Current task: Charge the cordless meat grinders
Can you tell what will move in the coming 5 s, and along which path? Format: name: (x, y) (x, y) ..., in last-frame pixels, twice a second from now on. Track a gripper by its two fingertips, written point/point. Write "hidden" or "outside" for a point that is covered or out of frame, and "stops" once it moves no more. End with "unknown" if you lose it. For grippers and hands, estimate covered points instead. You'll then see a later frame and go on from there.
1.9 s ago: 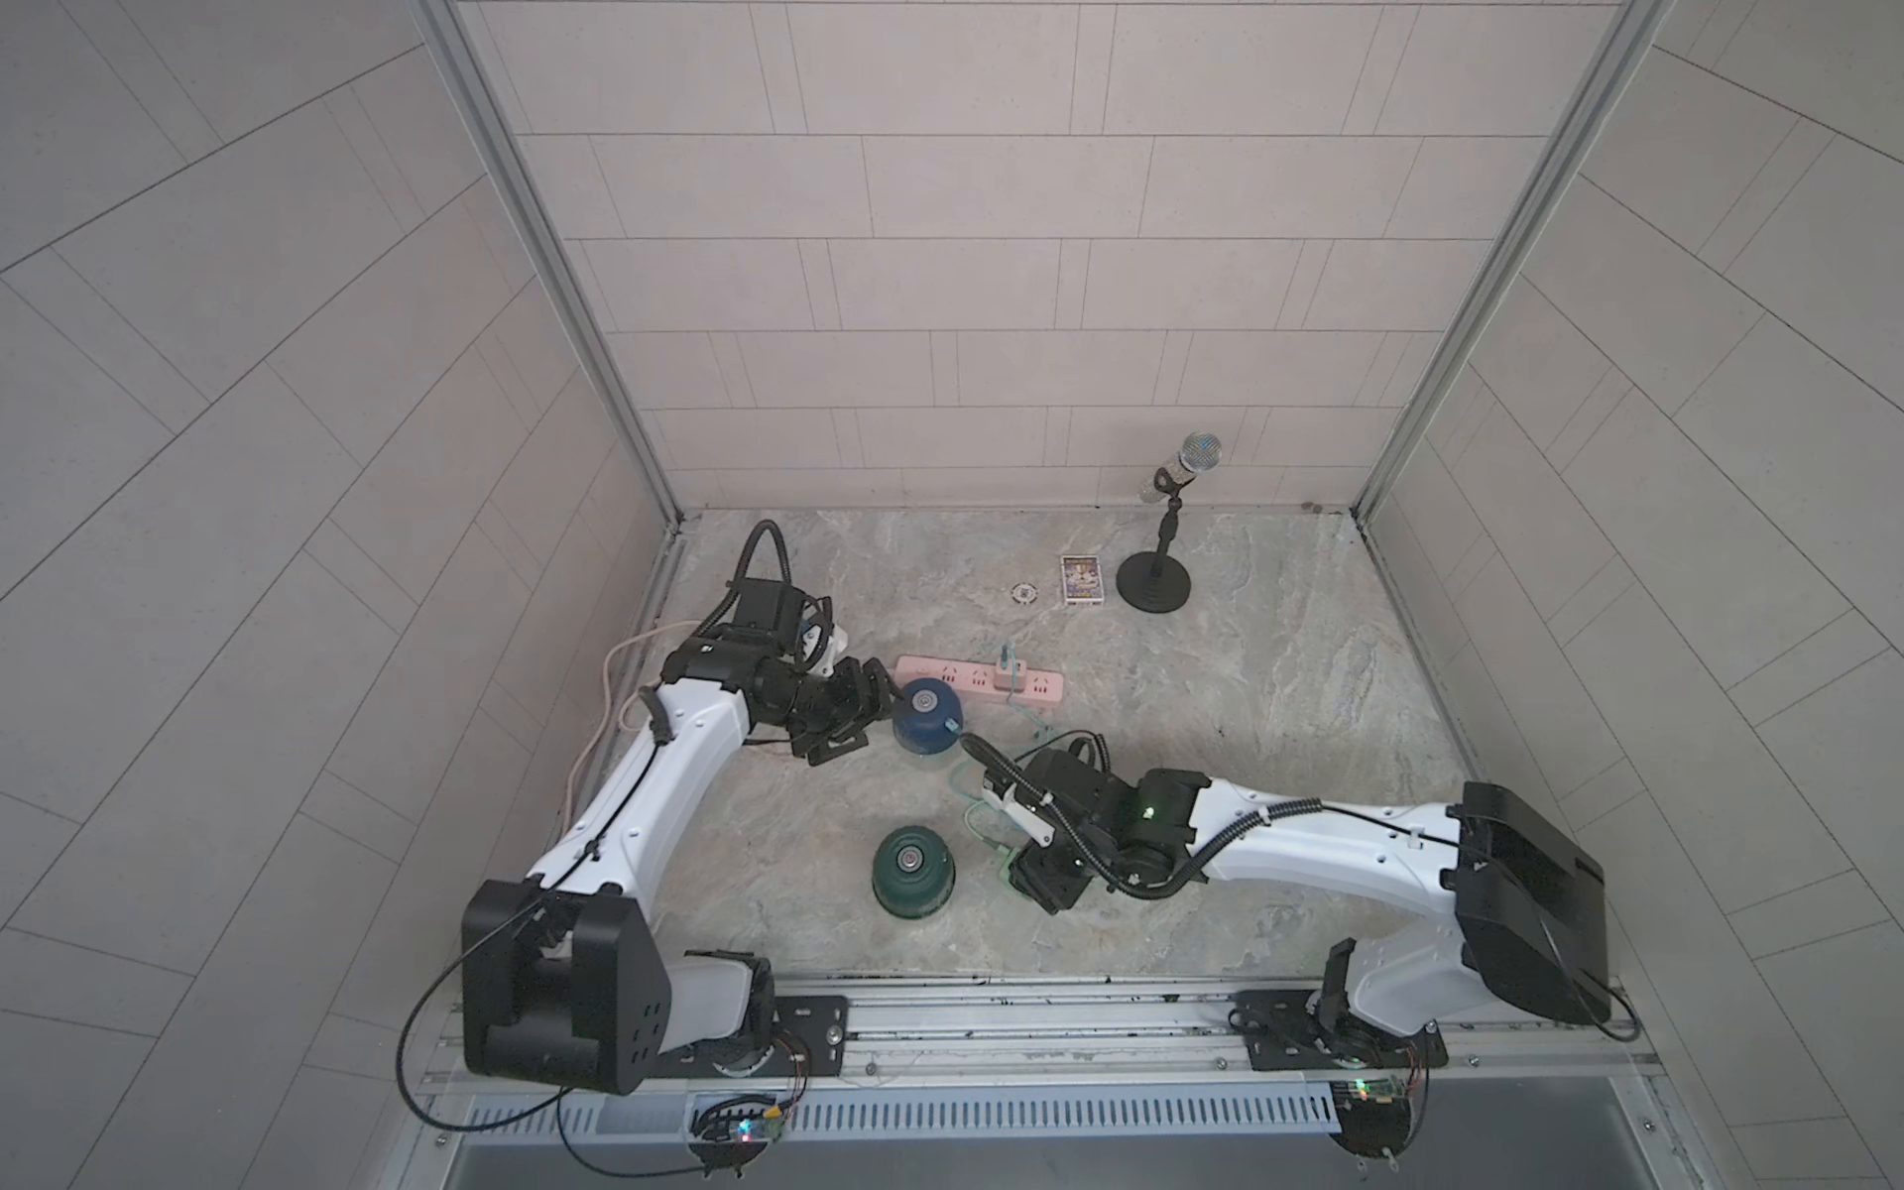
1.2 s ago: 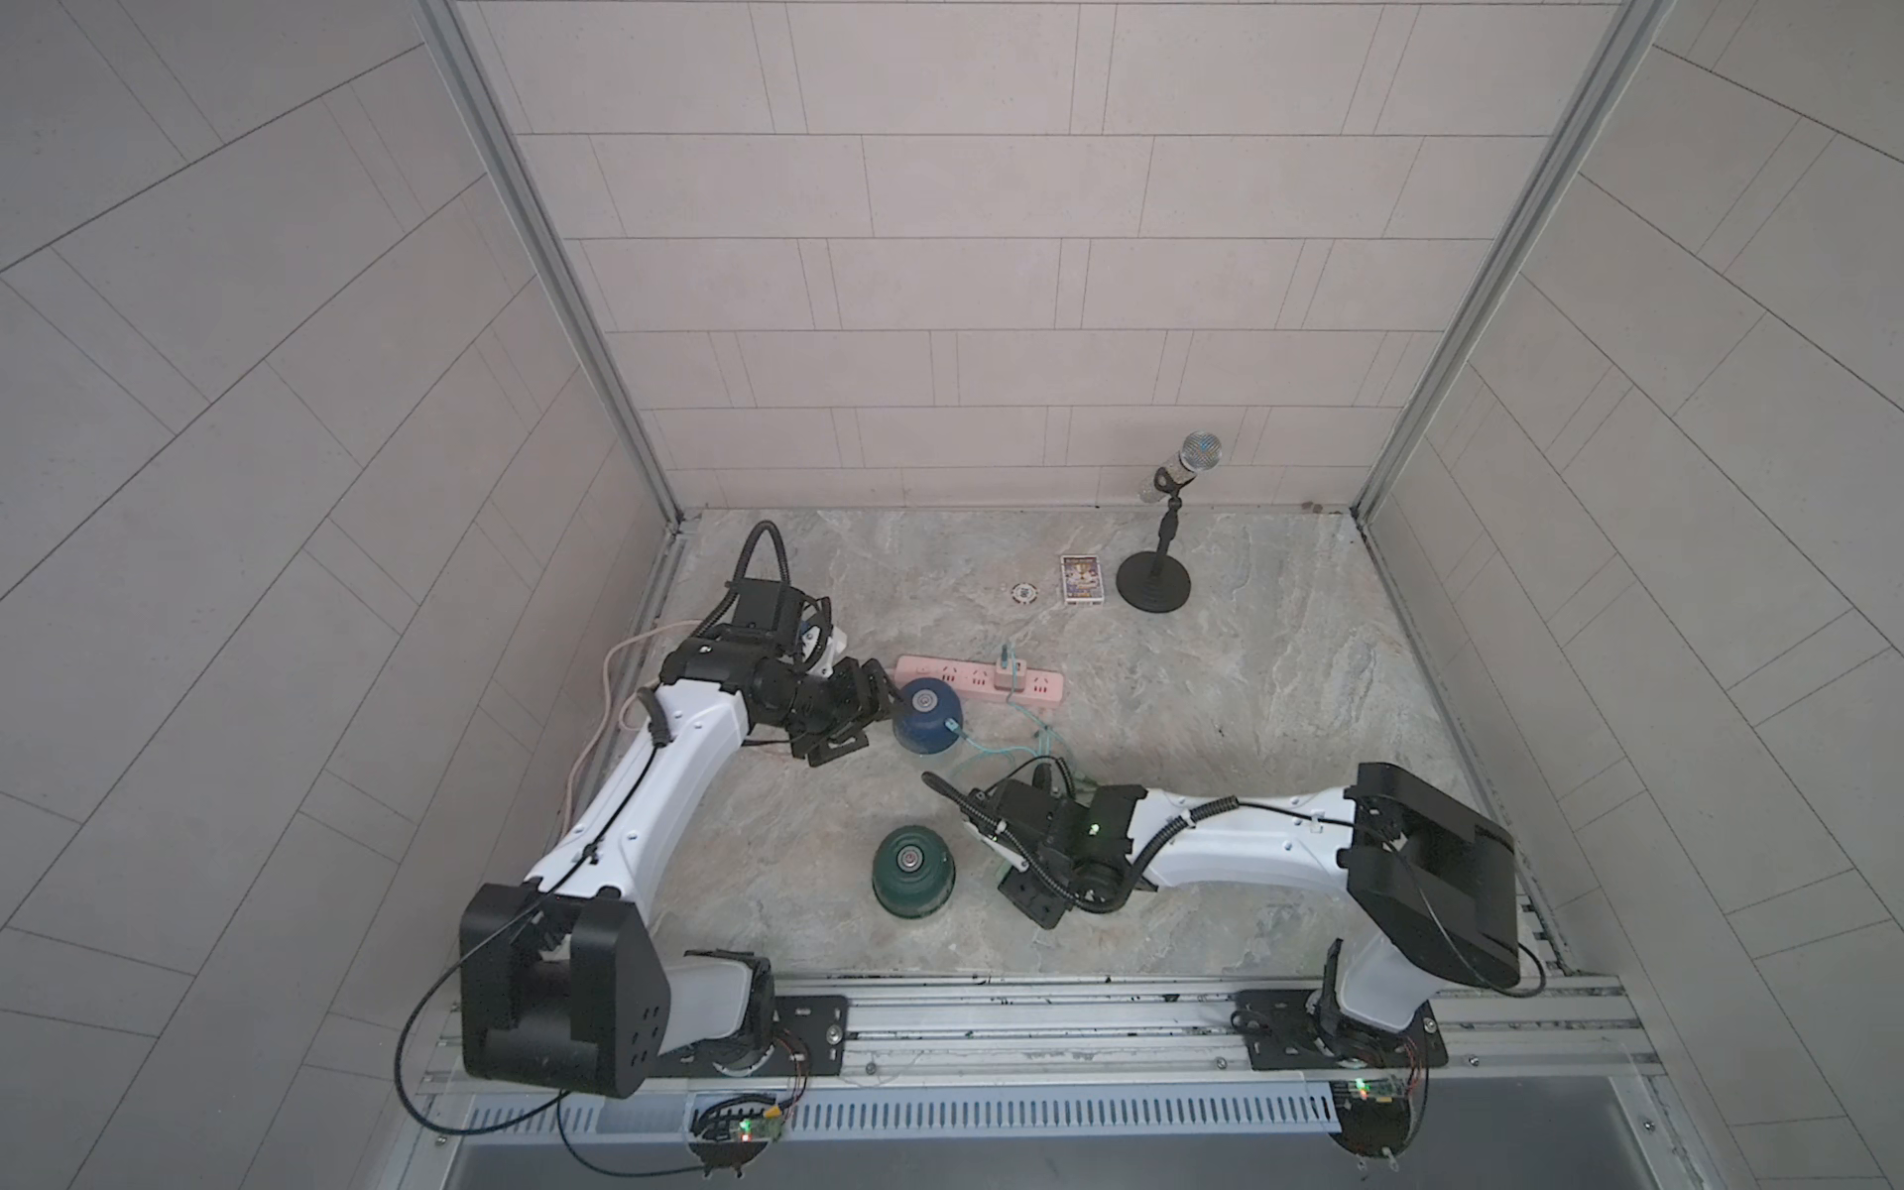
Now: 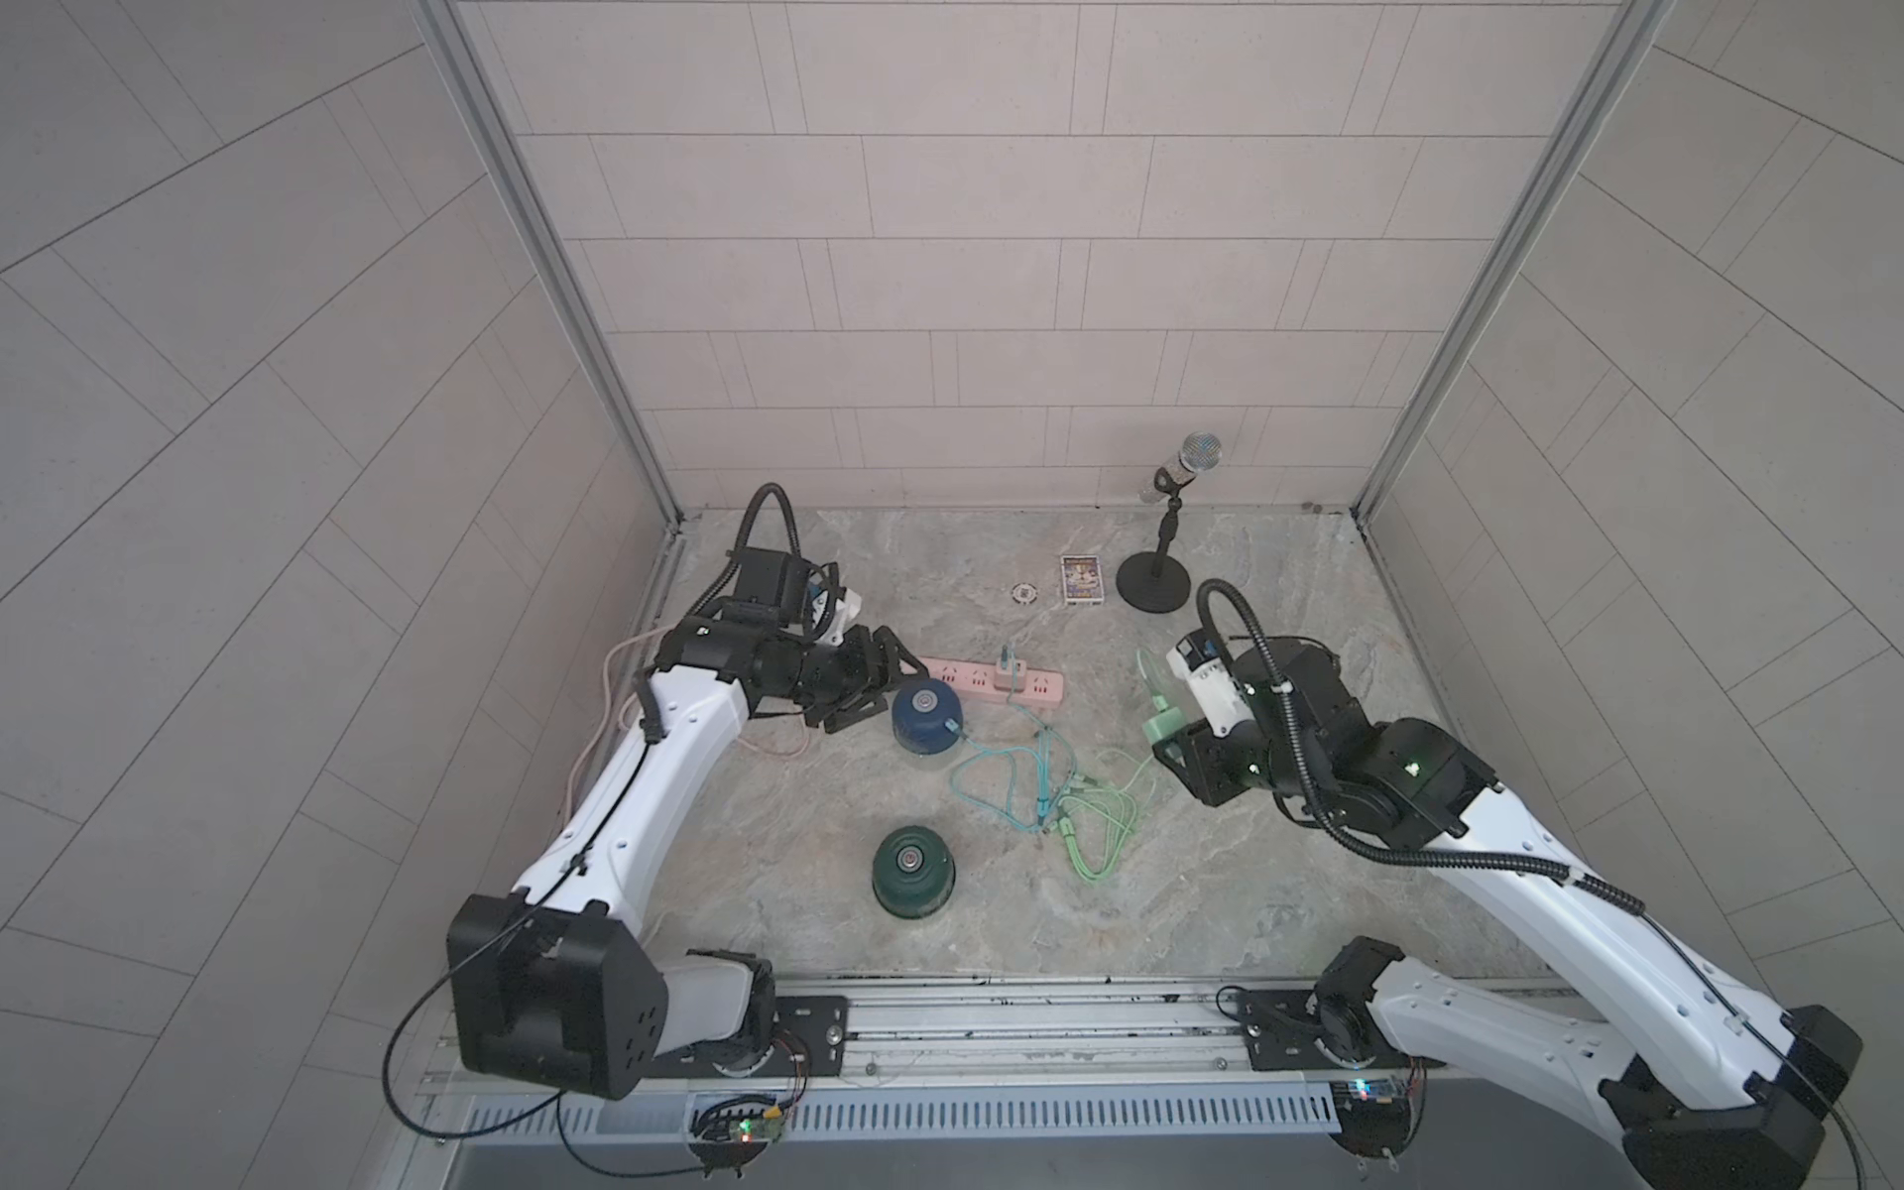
light green charger plug: (1163, 723) (1133, 694) (1110, 674) (1104, 669) (1100, 672) (1081, 688) stops
left gripper: (928, 669)/(890, 708) (1041, 655)/(1000, 683) (1115, 647)/(1076, 667) (1113, 652)/(1083, 669) (1106, 662)/(1083, 676) (1083, 680)/(1068, 692) (1077, 706)/(1068, 717) (1091, 714)/(1082, 723) (1086, 716)/(1079, 725) (1083, 717)/(1074, 726) (1068, 705)/(1065, 714)
right gripper: (1151, 747)/(1175, 729) (1121, 715)/(1145, 697) (1098, 689)/(1122, 672) (1089, 678)/(1113, 663) (1085, 687)/(1115, 666) (1087, 710)/(1118, 675) (1092, 725)/(1117, 687) (1086, 737)/(1106, 700) (1084, 734)/(1101, 704) (1083, 732)/(1095, 711) (1080, 714)/(1089, 702)

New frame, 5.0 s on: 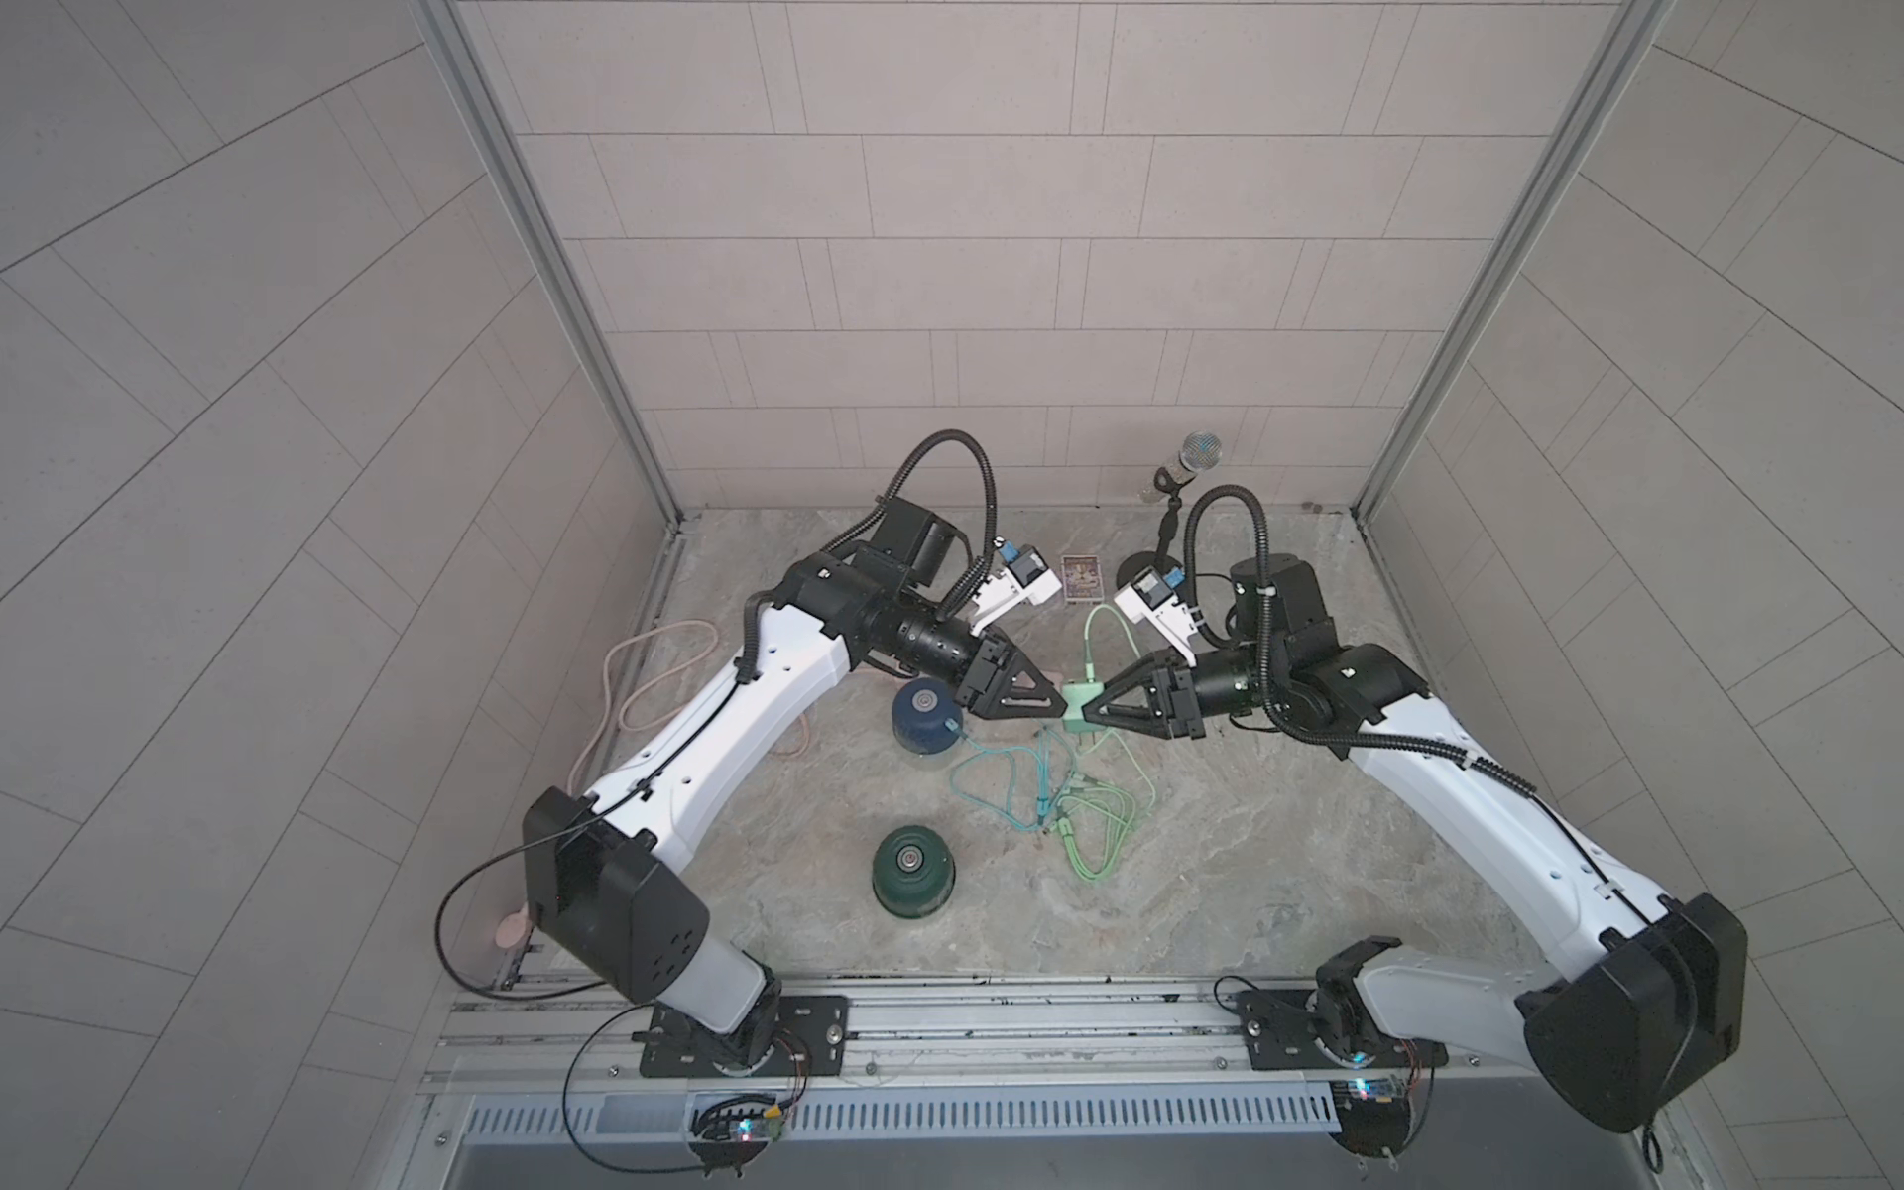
light green charger plug: (1083, 702) (1083, 663) (1083, 650) (1084, 641) (1088, 648) (1087, 645) (1091, 643) (1085, 683) (1073, 707) stops
left gripper: (1068, 705)/(1065, 714) (1077, 663)/(1074, 672) (1079, 649)/(1076, 657) (1076, 654)/(1073, 663) (1073, 653)/(1070, 662) (1083, 648)/(1080, 657) (1085, 643)/(1082, 655) (1081, 678)/(1076, 690) (1070, 704)/(1064, 716) (1073, 706)/(1067, 715) (1062, 691)/(1056, 702)
right gripper: (1080, 714)/(1089, 702) (1077, 675)/(1083, 663) (1078, 664)/(1084, 654) (1081, 656)/(1086, 646) (1082, 660)/(1088, 649) (1080, 657)/(1085, 648) (1077, 655)/(1083, 643) (1091, 674)/(1097, 657) (1085, 697)/(1096, 677) (1073, 714)/(1083, 700) (1076, 703)/(1085, 693)

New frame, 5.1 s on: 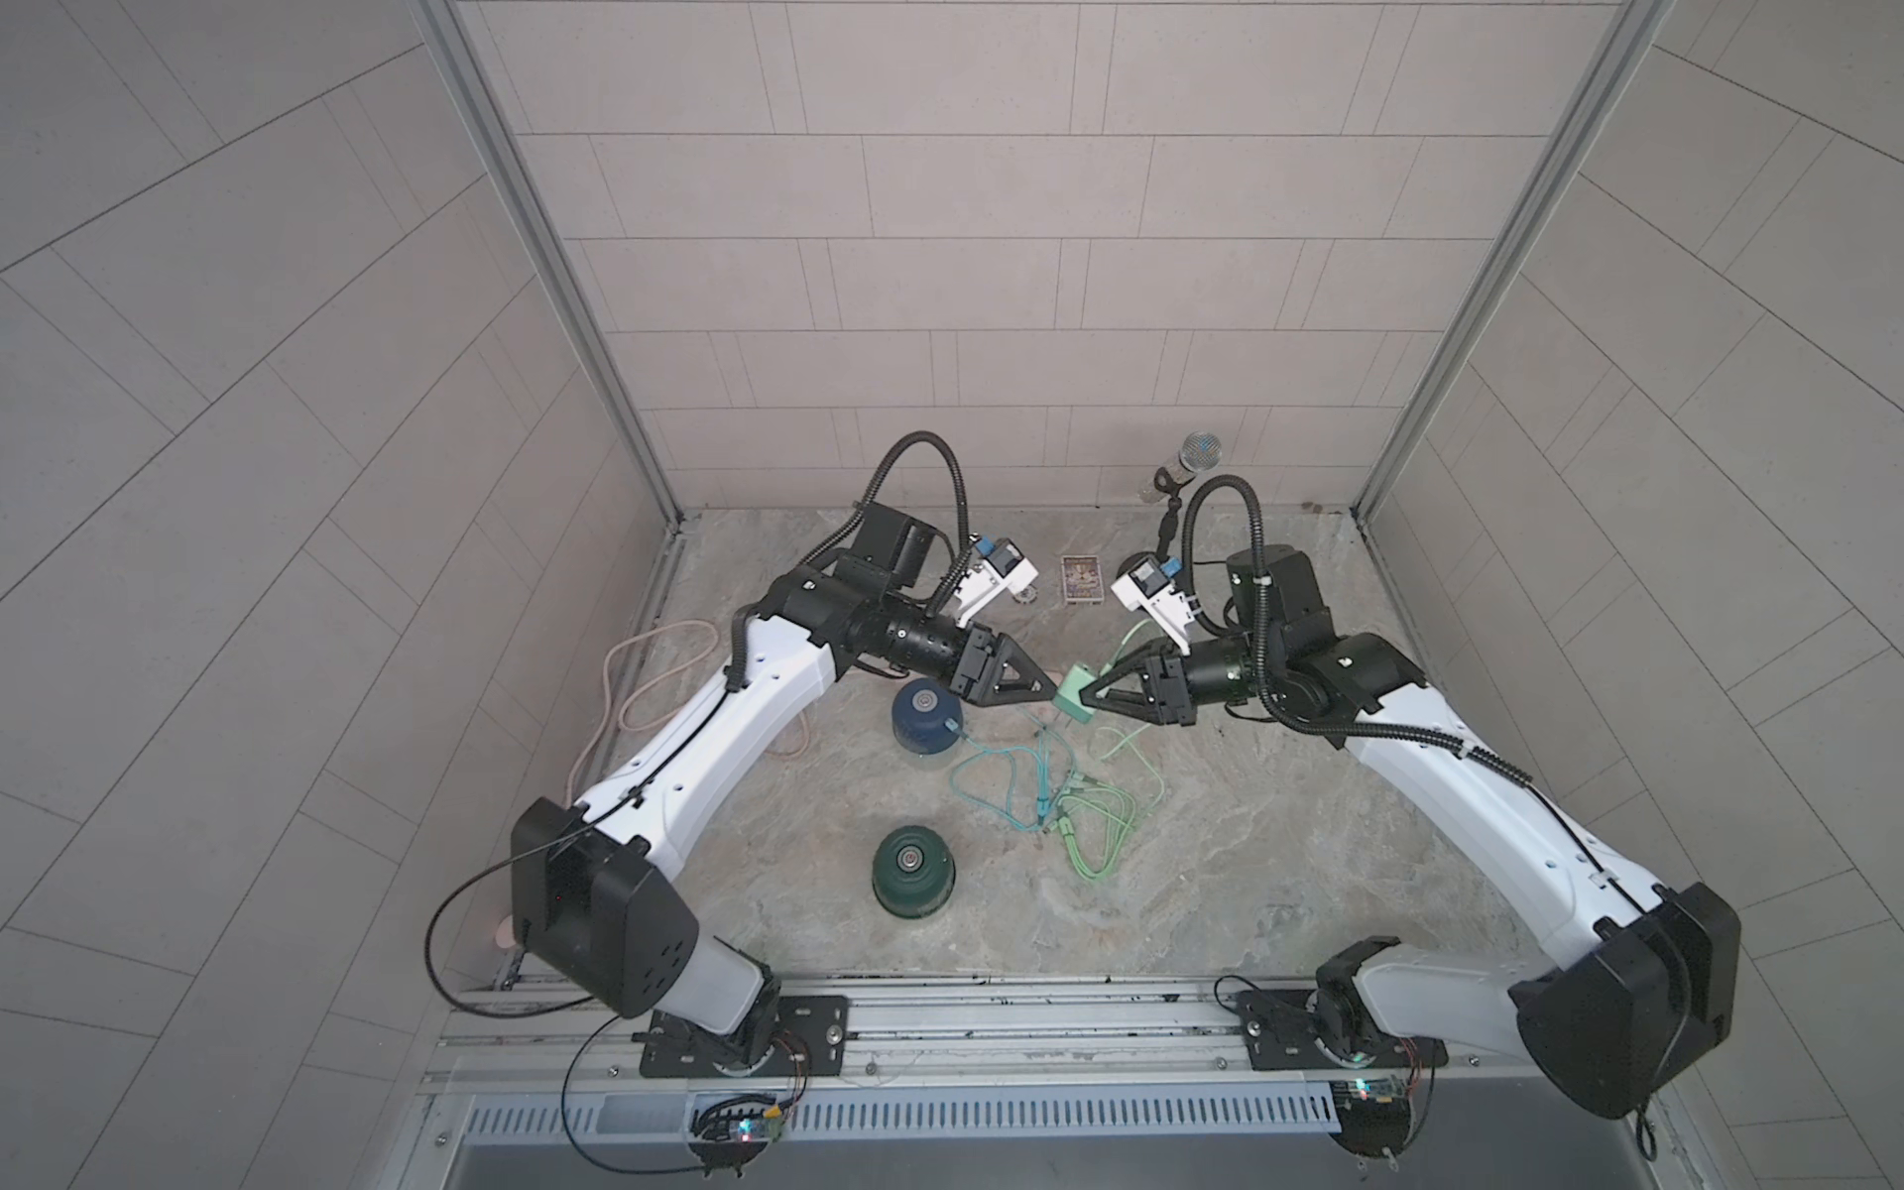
light green charger plug: (1077, 693) (1067, 681) (1056, 669) (1041, 669) (1041, 669) (1041, 669) (1041, 669) (1047, 664) stops
left gripper: (1059, 687)/(1053, 699) (997, 657)/(992, 669) (934, 628)/(931, 640) (931, 628)/(928, 640) (931, 631)/(928, 643) (931, 641)/(928, 653) (931, 645)/(926, 654) (968, 650)/(962, 660) (1014, 655)/(1008, 666) (1047, 671)/(1041, 683) (1044, 667)/(1041, 679)
right gripper: (1077, 699)/(1086, 690) (1067, 690)/(1075, 680) (1056, 681)/(1065, 669) (1041, 678)/(1050, 669) (1041, 678)/(1050, 669) (1041, 678)/(1050, 669) (1041, 678)/(1050, 669) (1046, 674)/(1055, 664) stops

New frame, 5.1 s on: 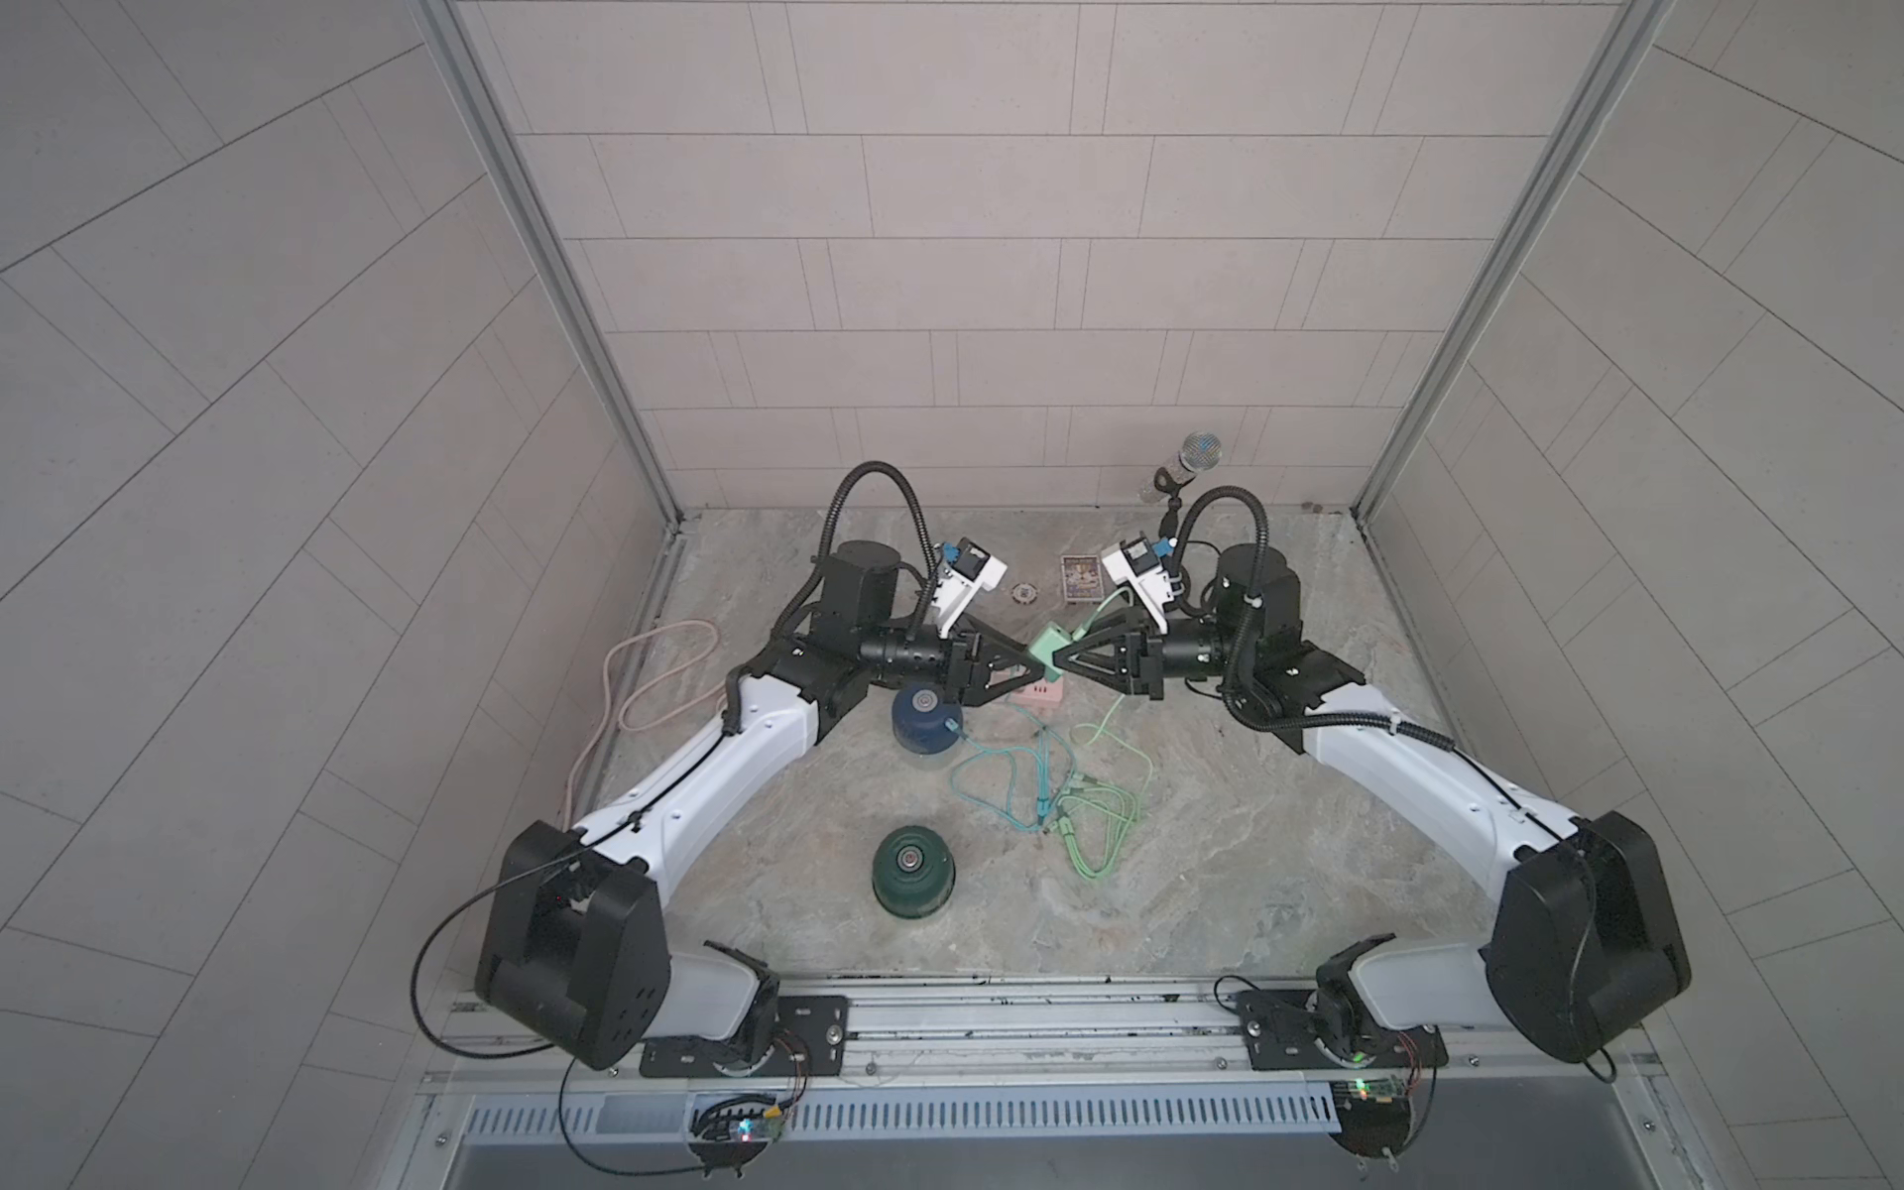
light green charger plug: (1050, 652) (1044, 660) (1047, 673) (1047, 694) (1051, 689) (1063, 684) (1055, 678) (1046, 671) stops
left gripper: (1044, 666)/(1041, 678) (1047, 663)/(1041, 675) (1047, 676)/(1041, 687) (1044, 697)/(1038, 709) (1035, 701)/(1029, 713) (981, 678)/(977, 690) (948, 664)/(945, 676) stops

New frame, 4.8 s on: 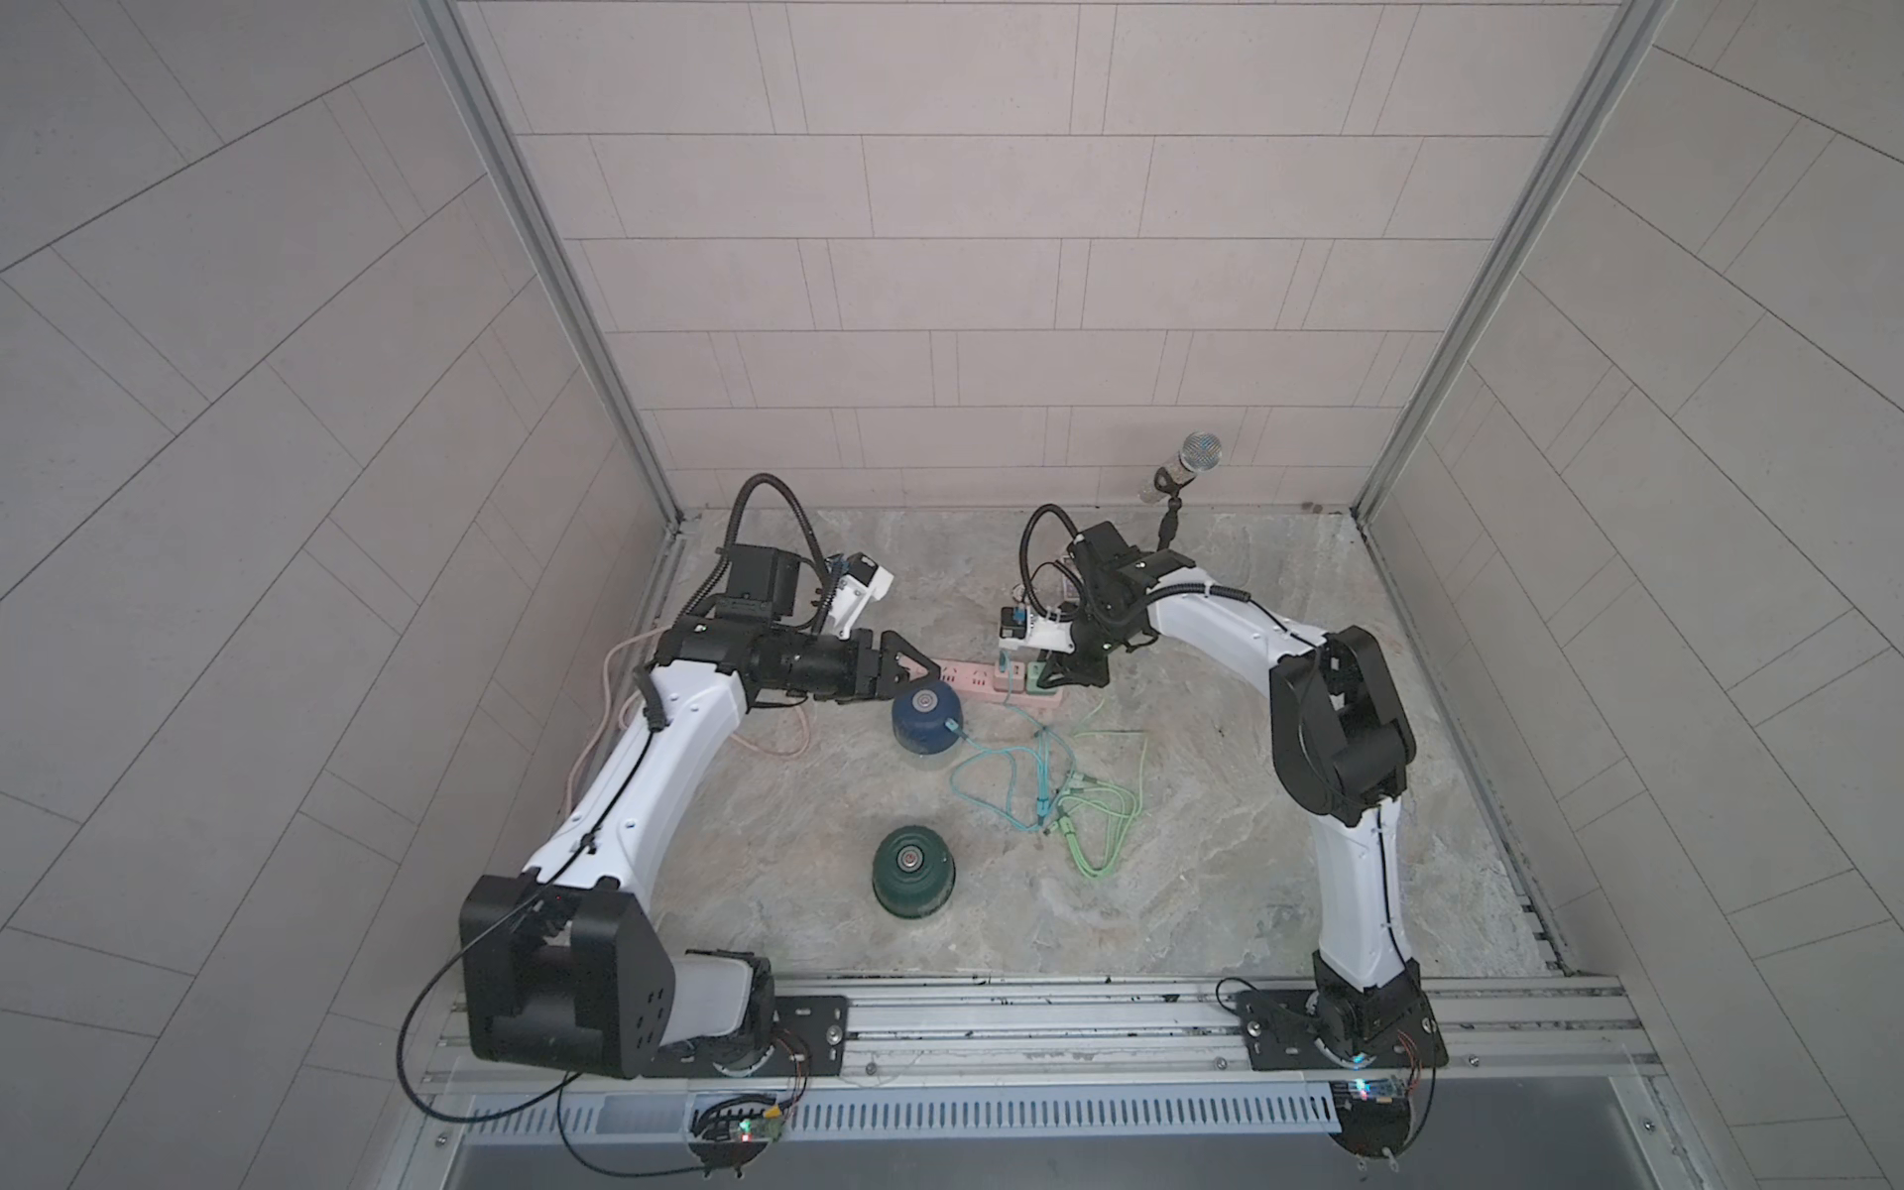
light green charger plug: (1038, 675) (1038, 675) (1038, 675) (1053, 682) (1060, 682) (1068, 669) (1093, 655) stops
left gripper: (940, 666)/(934, 678) (938, 664)/(932, 676) (930, 661)/(926, 673) (924, 663)/(918, 675) (928, 671)/(922, 682) (964, 675)/(958, 687) (1038, 676)/(1029, 689) (1093, 681)/(1071, 701) (1119, 686)/(1086, 712) (1117, 682)/(1091, 700) (1113, 681)/(1097, 694)
right gripper: (1038, 684)/(1050, 675) (1033, 684)/(1045, 675) (1028, 682)/(1039, 671) (1040, 690)/(1053, 678) (1041, 683)/(1057, 672) (1031, 649)/(1056, 645) (1052, 624)/(1082, 630) (1061, 622)/(1090, 628) stops

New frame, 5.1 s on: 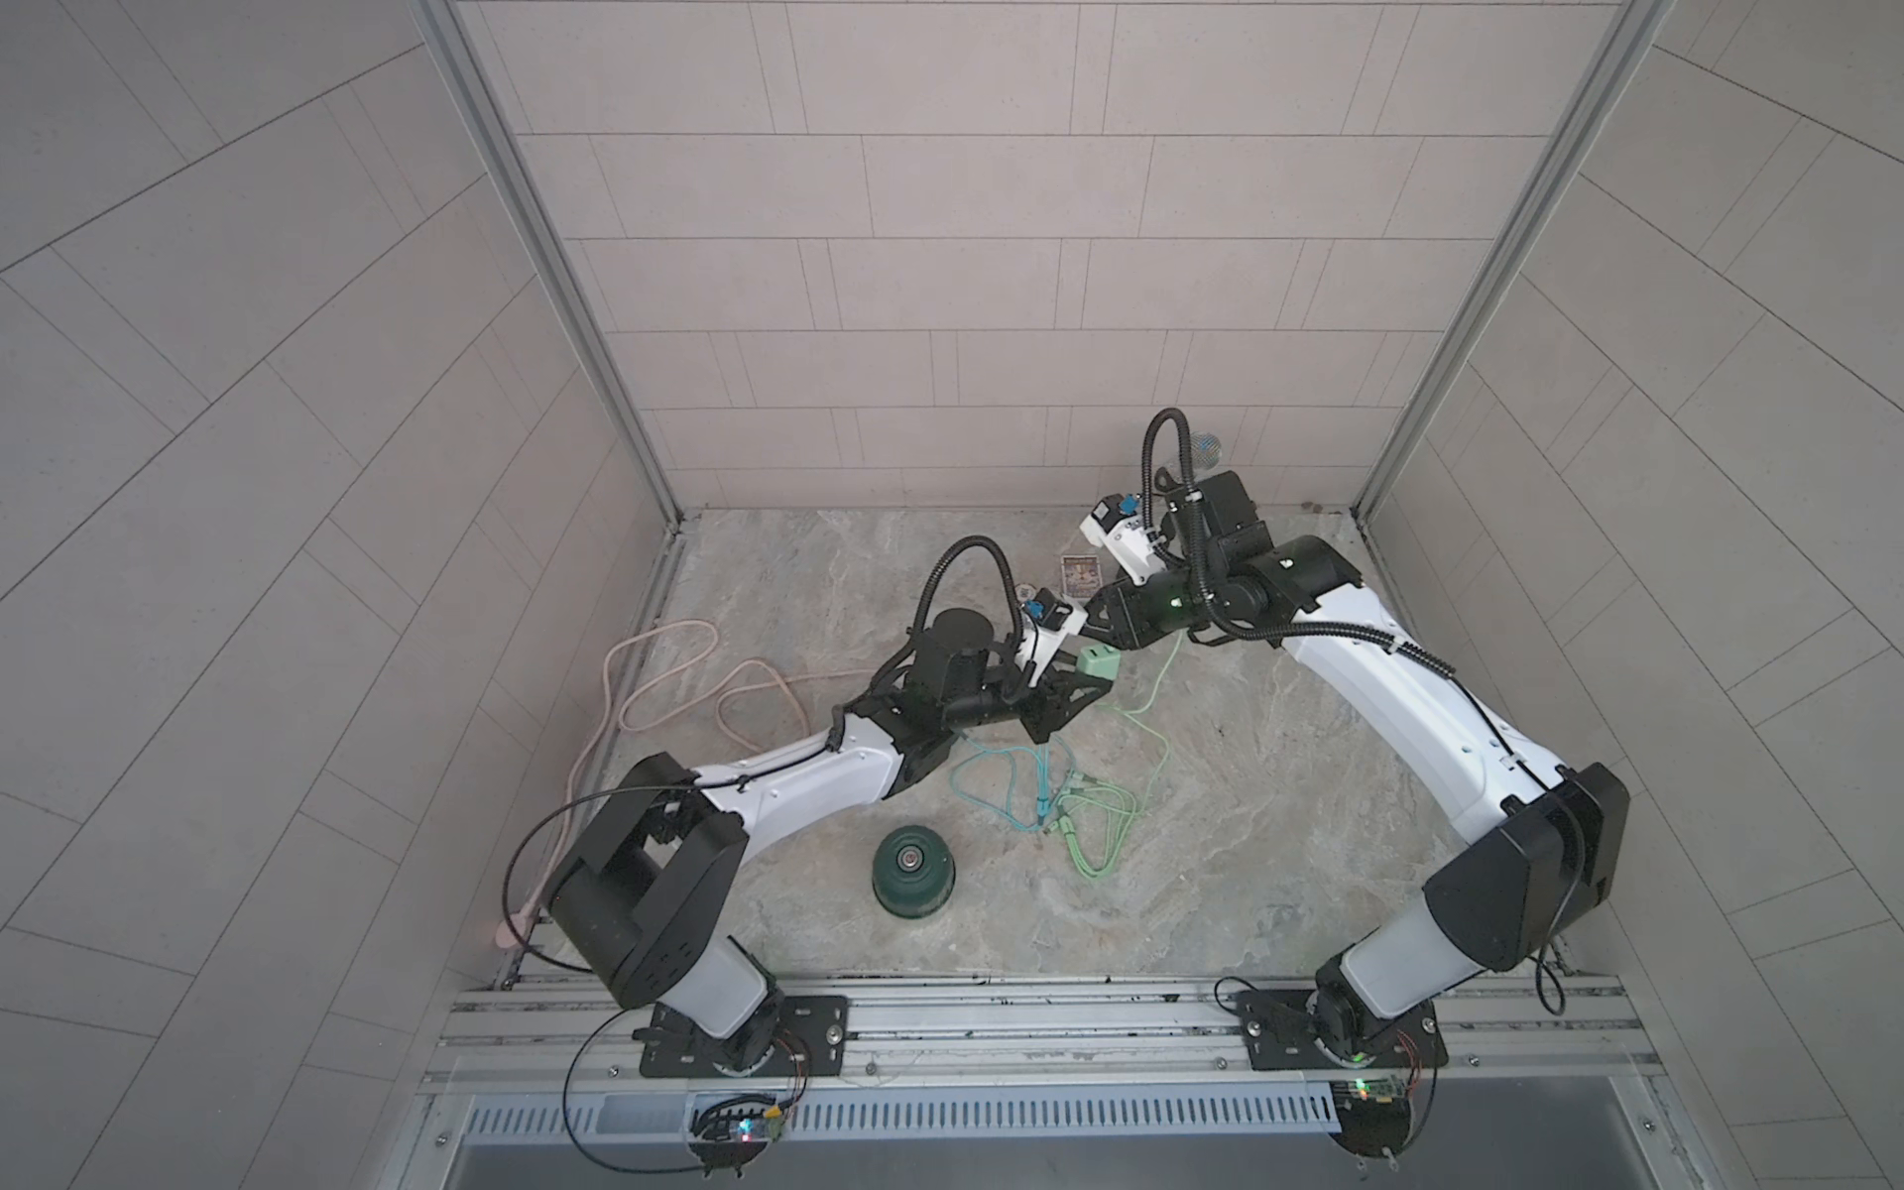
light green charger plug: (1098, 660) (1095, 677) (1086, 687) (1085, 690) (1081, 680) (1076, 677) (1067, 669) (1048, 666) stops
left gripper: (1113, 681)/(1098, 693) (1104, 692)/(1095, 704) (1101, 707)/(1091, 718) (1099, 714)/(1088, 724) (1087, 691)/(1084, 709) (1055, 652)/(1066, 682) (979, 611)/(991, 638) (929, 629)/(920, 647) stops
right gripper: (1077, 628)/(1104, 634) (1085, 658)/(1109, 659) (1088, 689)/(1102, 674) (1085, 698)/(1098, 684) (1082, 691)/(1096, 677) (1079, 679)/(1091, 668) (1069, 673)/(1084, 661) (1048, 672)/(1062, 660) stops

